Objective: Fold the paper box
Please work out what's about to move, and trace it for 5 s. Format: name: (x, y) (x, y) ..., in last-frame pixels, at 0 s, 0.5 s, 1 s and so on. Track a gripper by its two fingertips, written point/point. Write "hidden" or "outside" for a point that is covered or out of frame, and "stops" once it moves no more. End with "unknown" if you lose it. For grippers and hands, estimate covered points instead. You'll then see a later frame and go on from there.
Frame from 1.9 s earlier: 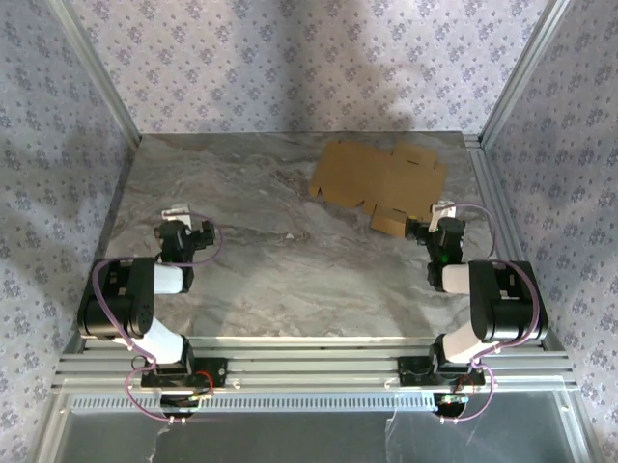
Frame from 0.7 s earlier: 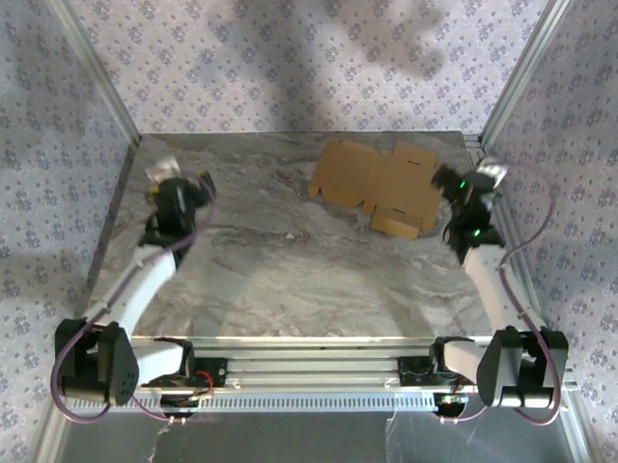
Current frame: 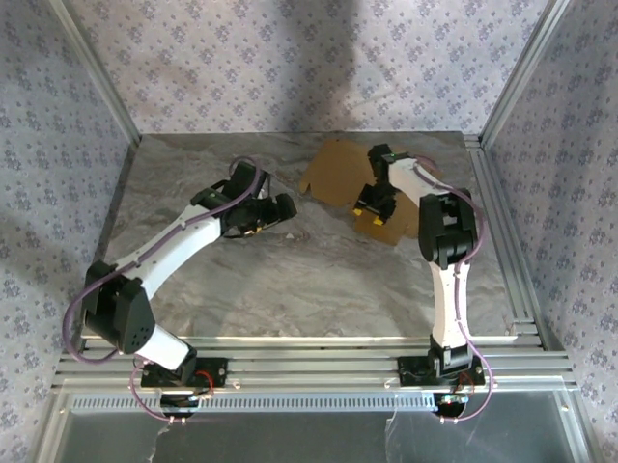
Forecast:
brown cardboard box blank: (368, 188) (338, 219) (326, 232) (326, 233) (325, 234) (320, 234) (312, 234) (312, 234) (312, 234) (312, 234) (315, 226)
robot's left gripper: (262, 226)/(290, 212) (264, 225)/(283, 215) (302, 239)/(316, 233) (292, 256)/(306, 252) (290, 256)/(305, 254) (288, 258)/(302, 256) (284, 209)/(311, 212) (279, 242)/(298, 241) (279, 270)/(297, 265) (292, 272)/(305, 267) (303, 264)/(303, 264)
robot's right gripper: (360, 215)/(374, 222) (301, 245)/(321, 251) (390, 199)/(405, 211) (389, 217)/(403, 231) (381, 203)/(393, 216) (377, 206)/(379, 207) (395, 152)/(395, 152) (379, 196)/(390, 207) (351, 245)/(363, 255) stops

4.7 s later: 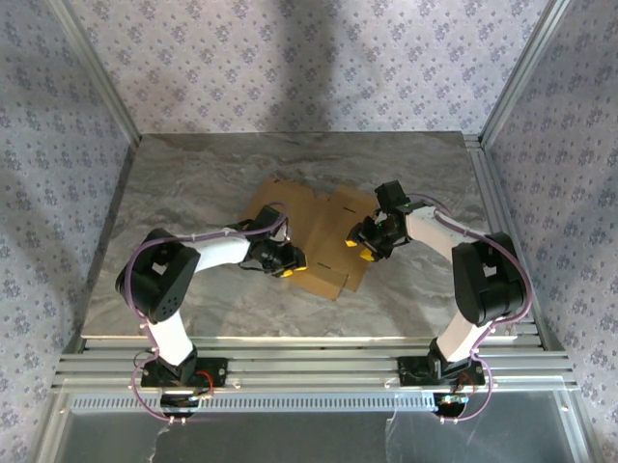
brown cardboard box blank: (314, 234) (316, 218) (318, 202) (320, 198) (326, 198) (333, 198) (333, 202) (331, 199) (332, 186) (325, 169) (317, 203)
robot's left gripper: (296, 271)/(304, 268) (304, 237)/(304, 237) (300, 206)/(300, 206) (301, 203)/(301, 203) (271, 181)/(293, 171) (341, 179)/(368, 214) (354, 171)/(376, 200) (341, 162)/(362, 186) (344, 164)/(344, 165) (278, 134)/(279, 134) (277, 191)/(278, 191)
robot's right gripper: (350, 244)/(361, 254) (364, 226)/(377, 239) (367, 193)/(378, 222) (347, 200)/(353, 222) (372, 159)/(373, 159) (389, 153)/(389, 154) (394, 161)/(394, 162) (397, 163)/(397, 164) (393, 140)/(397, 163) (409, 120)/(438, 126) (372, 132)/(403, 115)

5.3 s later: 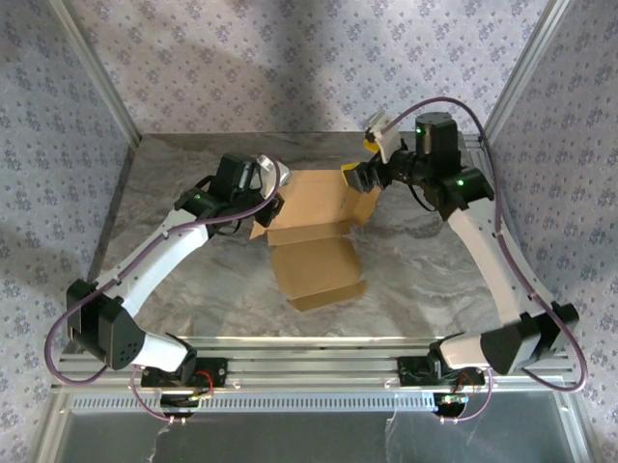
brown cardboard box blank: (314, 233) (315, 236) (313, 233) (303, 238) (296, 240) (296, 238) (300, 239) (305, 240) (311, 242) (312, 241) (310, 235)
robot's left gripper: (280, 202)/(281, 202) (284, 201)/(284, 201) (281, 203)/(282, 204) (253, 203)/(269, 209) (239, 201)/(250, 179) (264, 187)/(267, 168) (267, 188)/(267, 188) (260, 206)/(260, 206) (261, 203)/(261, 202) (262, 203)/(262, 202) (260, 199)/(264, 180)
robot's right gripper: (344, 168)/(365, 146) (331, 188)/(342, 161) (325, 184)/(328, 173) (320, 195)/(320, 194) (315, 189)/(315, 188) (311, 188)/(311, 187) (310, 188)/(310, 187) (315, 177)/(342, 172) (319, 190)/(327, 211) (313, 179)/(316, 194) (312, 184)/(312, 184)

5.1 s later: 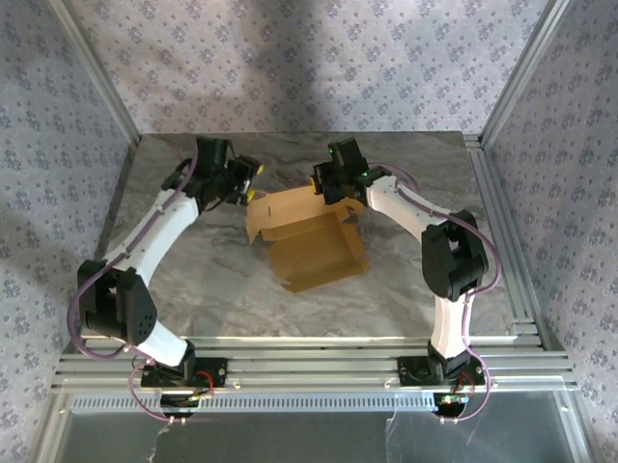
brown cardboard box blank: (310, 234) (316, 223) (319, 222) (320, 221) (329, 219) (336, 218) stops
robot's left gripper: (253, 190)/(260, 171) (271, 186)/(282, 176) (278, 196)/(291, 184) (268, 197)/(281, 183) (270, 183)/(282, 168) (288, 174)/(301, 176) (287, 170)/(306, 184) (295, 182)/(297, 184) (295, 172)/(304, 175) (286, 171)/(305, 179) (295, 181)/(295, 181)
robot's right gripper: (313, 183)/(314, 184) (322, 180)/(322, 180) (324, 180)/(324, 180) (327, 179)/(327, 179) (334, 178)/(334, 178) (349, 167)/(349, 167) stops

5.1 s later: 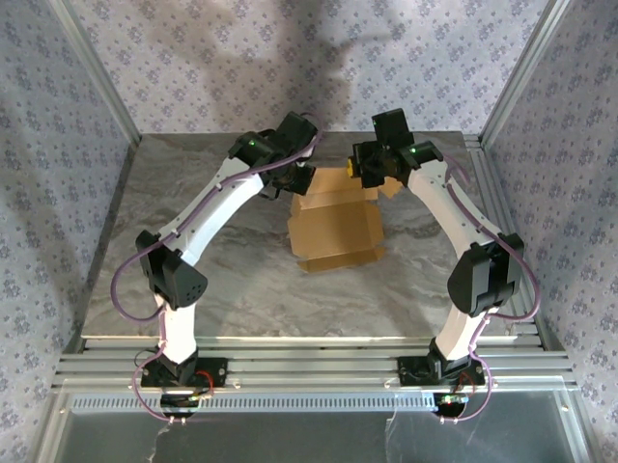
robot's left gripper: (295, 181)/(295, 181) (300, 181)/(300, 181) (302, 190)/(312, 186) (301, 170)/(317, 155) (283, 177)/(294, 158) (299, 183)/(308, 166) (307, 176)/(307, 176) (249, 198)/(258, 186) (263, 218)/(269, 213) (276, 216)/(284, 213) (275, 219)/(289, 227)
robot's right gripper: (350, 168)/(350, 169) (349, 168)/(349, 168) (348, 172)/(348, 172) (347, 174)/(347, 174) (347, 174)/(347, 174) (347, 174)/(347, 174) (349, 173)/(349, 173) (358, 176)/(358, 177) (366, 164)/(366, 165) (346, 175)/(346, 175) (340, 168)/(340, 169)

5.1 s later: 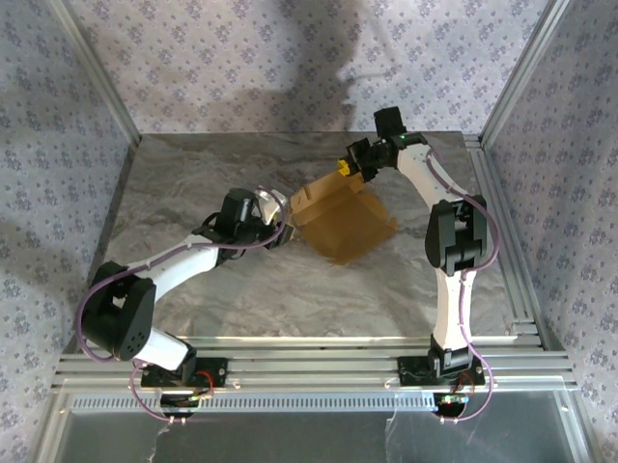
brown cardboard box blank: (340, 213) (336, 216) (333, 219) (334, 219) (348, 214) (349, 212) (348, 210) stops
robot's left gripper: (276, 217)/(290, 227) (279, 202)/(298, 211) (279, 196)/(280, 196) (268, 206)/(286, 204) (276, 218)/(286, 220) (294, 221)/(304, 228) (295, 218)/(305, 224) (294, 216)/(305, 221) (295, 213)/(306, 218) (279, 206)/(288, 213) (294, 210)/(302, 216)

